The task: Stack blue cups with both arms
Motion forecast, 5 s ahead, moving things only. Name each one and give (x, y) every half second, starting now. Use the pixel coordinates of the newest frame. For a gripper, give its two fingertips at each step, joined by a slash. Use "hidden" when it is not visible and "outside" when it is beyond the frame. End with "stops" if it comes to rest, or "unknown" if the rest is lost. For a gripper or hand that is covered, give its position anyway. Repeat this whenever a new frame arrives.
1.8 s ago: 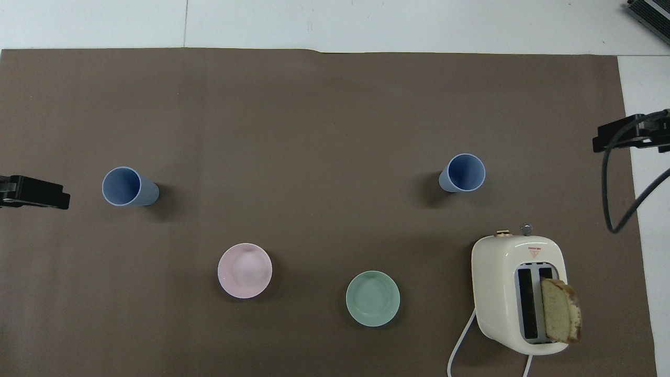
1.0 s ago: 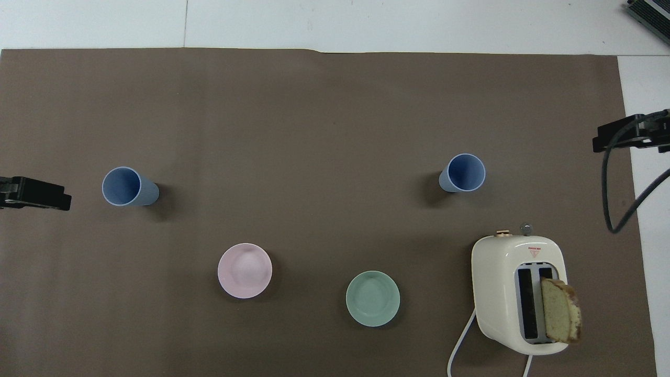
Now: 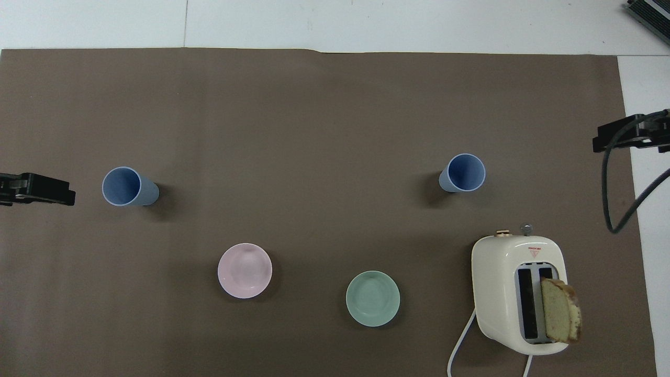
blue cup: (130, 187) (130, 187) (130, 187) (130, 187) (131, 182) (140, 154) (216, 147) (285, 157) (311, 168) (314, 172) (313, 174)
robot's left gripper: (64, 196)/(8, 198) (72, 178)/(24, 185) (108, 184)/(68, 195) (126, 188)/(88, 199) (116, 187)/(108, 190) (107, 158)/(105, 158) (191, 150)/(189, 151) (275, 164)/(274, 165) (294, 170)/(292, 171) (297, 176)/(295, 177) (300, 171)/(286, 180)

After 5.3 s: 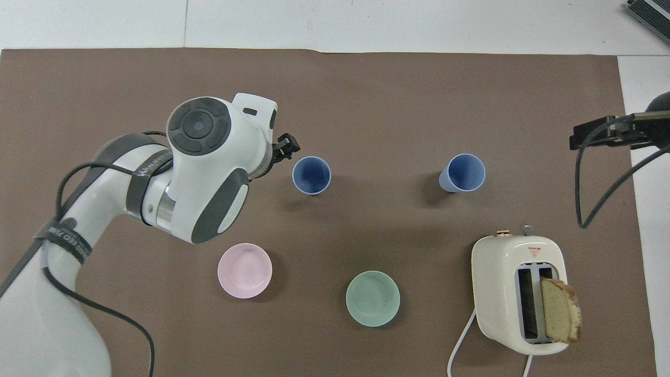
blue cup: (463, 174) (463, 174) (463, 174) (463, 174) (464, 168) (465, 158) (446, 134) (379, 138) (326, 153) (314, 159) (313, 164)
robot's left gripper: (282, 152)/(248, 173) (192, 153)/(146, 164) (130, 179)/(79, 175) (93, 180)/(36, 174) (62, 175)/(1, 172) (56, 184)/outside (50, 191)/outside (47, 192)/outside stops
robot's right gripper: (628, 142)/(572, 142) (567, 155)/(520, 156) (518, 156)/(478, 160) (502, 161)/(465, 165) (485, 169)/(469, 170) (479, 158)/(477, 158) (463, 140)/(461, 140) (398, 142)/(396, 142) (345, 155)/(343, 155) (333, 161)/(331, 161) (331, 165)/(330, 165)

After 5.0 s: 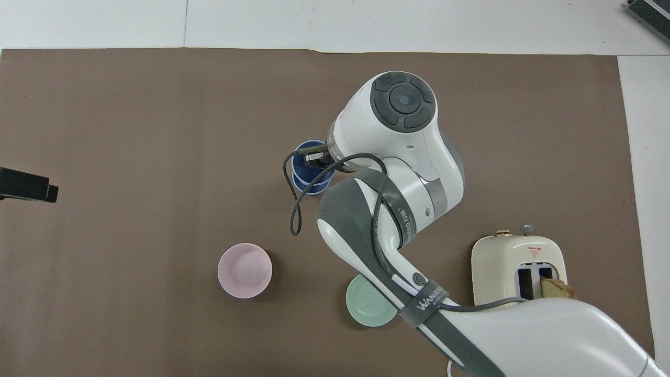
robot's right gripper: (332, 165)/(330, 165) (332, 171)/(330, 172) (331, 173)/(330, 173) (331, 172)/(330, 173) (338, 172)/(323, 173) (349, 168)/(321, 170) (423, 138)/(377, 138) (509, 118)/(459, 116) (591, 129)/(534, 129) (618, 127)/(557, 129) (603, 130)/(545, 131)

